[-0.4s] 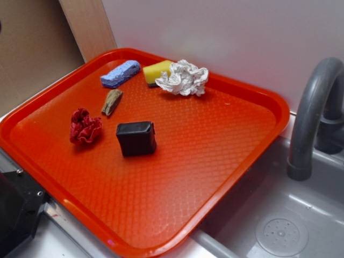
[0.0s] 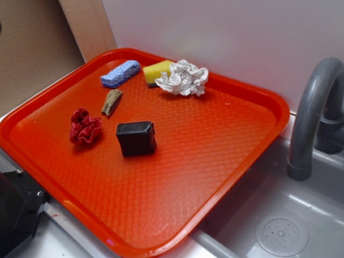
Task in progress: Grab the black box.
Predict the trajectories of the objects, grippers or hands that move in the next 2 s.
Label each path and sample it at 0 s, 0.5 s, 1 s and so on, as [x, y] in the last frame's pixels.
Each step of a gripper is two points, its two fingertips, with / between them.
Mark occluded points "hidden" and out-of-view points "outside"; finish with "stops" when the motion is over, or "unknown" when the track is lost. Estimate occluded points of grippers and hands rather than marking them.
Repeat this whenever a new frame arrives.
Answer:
black box: [137, 139] [137, 139] [137, 137] [137, 131] [138, 126]
robot's right gripper: outside/[6, 29] [69, 64]/[79, 90] [140, 98]/[144, 125] [176, 114]/[178, 141] [171, 116]/[171, 134]

